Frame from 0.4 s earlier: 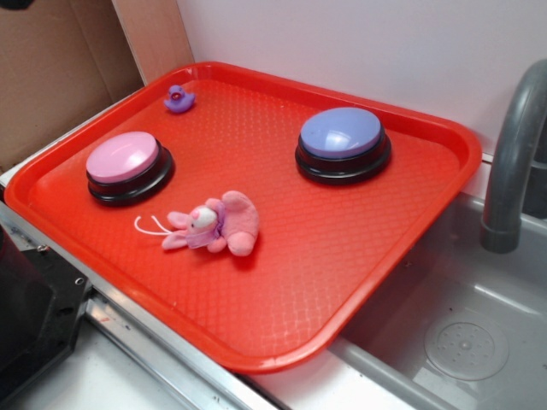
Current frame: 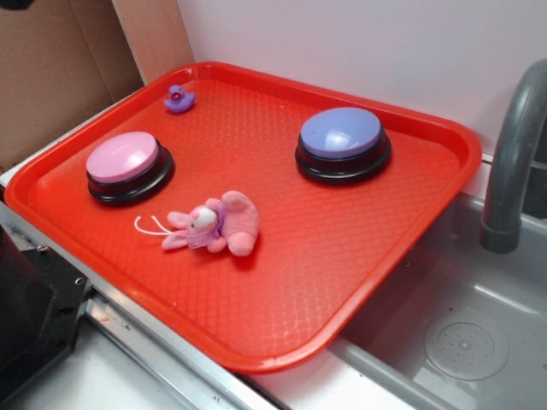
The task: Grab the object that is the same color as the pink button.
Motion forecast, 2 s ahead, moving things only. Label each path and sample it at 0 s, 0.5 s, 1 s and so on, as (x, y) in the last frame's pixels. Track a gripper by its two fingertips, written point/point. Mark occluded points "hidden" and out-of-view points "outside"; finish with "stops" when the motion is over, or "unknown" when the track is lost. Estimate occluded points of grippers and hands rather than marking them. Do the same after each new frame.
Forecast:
robot's right gripper: outside (134, 59)/(141, 95) (199, 161)/(167, 207) (238, 196)/(206, 244) (246, 231)/(223, 263)

